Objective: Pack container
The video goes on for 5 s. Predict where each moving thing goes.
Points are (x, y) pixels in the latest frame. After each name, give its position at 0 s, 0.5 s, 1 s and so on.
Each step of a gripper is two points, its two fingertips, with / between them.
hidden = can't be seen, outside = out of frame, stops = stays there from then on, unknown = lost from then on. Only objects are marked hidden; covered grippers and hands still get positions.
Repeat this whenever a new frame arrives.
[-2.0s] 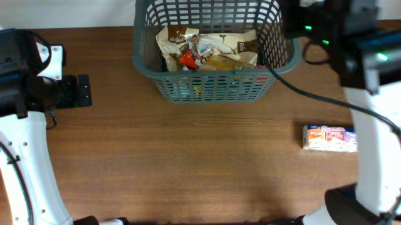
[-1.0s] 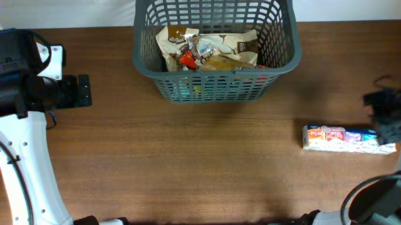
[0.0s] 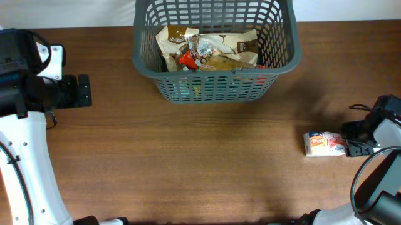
blue Kleenex tissue multipack: (350, 142) (352, 104) (299, 66) (256, 34) (248, 28) (238, 31) (227, 42) stops
robot's right gripper: (343, 137)/(346, 151) (347, 96)/(347, 101) (320, 16)/(323, 17) (246, 28)/(251, 23) (244, 11)/(249, 6) (234, 31)/(238, 26) (227, 38)/(252, 16) outside outside (366, 15)/outside (361, 24)/outside

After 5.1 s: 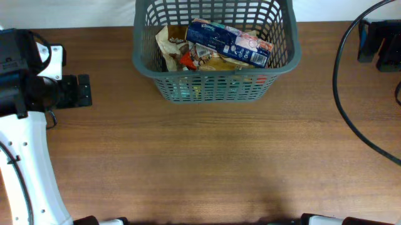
robot's left gripper: (46, 94)/(88, 91) (46, 94)/(88, 91) (46, 94)/(88, 91) (46, 94)/(88, 91) (46, 94)/(88, 91) (46, 94)/(88, 91) (46, 94)/(88, 91) (46, 94)/(87, 91) (64, 135)/(107, 135) (56, 137)/(96, 127) (55, 138)/(95, 125)
robot's right gripper: (362, 24)/outside (359, 64)/outside (302, 135)/(342, 129) (277, 147)/(310, 135) (270, 150)/(302, 138) stops

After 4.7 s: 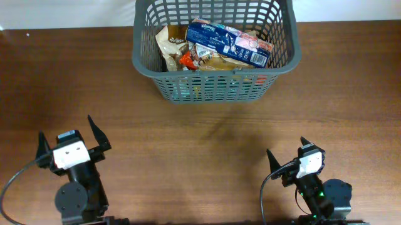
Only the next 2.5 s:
robot's left gripper: (45, 131)/(88, 117) (65, 140)/(103, 129) (88, 142)/(124, 135) (92, 146)/(126, 141) stops

